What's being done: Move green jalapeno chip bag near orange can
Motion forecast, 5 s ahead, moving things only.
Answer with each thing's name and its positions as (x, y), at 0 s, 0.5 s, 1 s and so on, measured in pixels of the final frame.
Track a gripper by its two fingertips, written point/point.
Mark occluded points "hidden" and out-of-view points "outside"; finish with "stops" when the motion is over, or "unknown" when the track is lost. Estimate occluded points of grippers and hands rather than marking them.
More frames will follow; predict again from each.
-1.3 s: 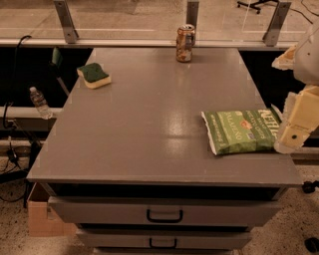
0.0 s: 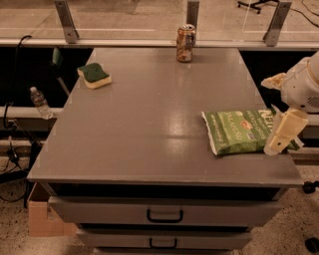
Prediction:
green jalapeno chip bag: (249, 131) (249, 131) (249, 131) (249, 134) (248, 135) (248, 129) (250, 112) (251, 97) (249, 82) (243, 73) (237, 64)
robot gripper: (269, 152)/(262, 83) (266, 155)/(257, 93) (263, 158)/(252, 104) (262, 155)/(251, 110) (261, 149)/(253, 115) (261, 139)/(255, 114) (261, 121)/(257, 100) (260, 106)/(258, 89) (257, 93)/(256, 77) (250, 83)/(249, 70) (242, 74)/(242, 63)

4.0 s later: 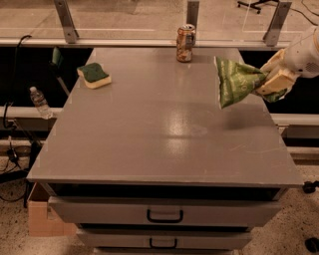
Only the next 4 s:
green jalapeno chip bag: (249, 82) (243, 73) (237, 64) (232, 57) (228, 54) (224, 51) (221, 61) (220, 61) (217, 62)
robot gripper: (257, 93)/(256, 77) (250, 83)/(249, 70) (242, 74)/(242, 63) (237, 67)/(237, 57) (233, 63)/(233, 54) (229, 60)/(230, 52) (221, 63)/(223, 51) (218, 69)/(223, 48) (231, 70)/(235, 49)

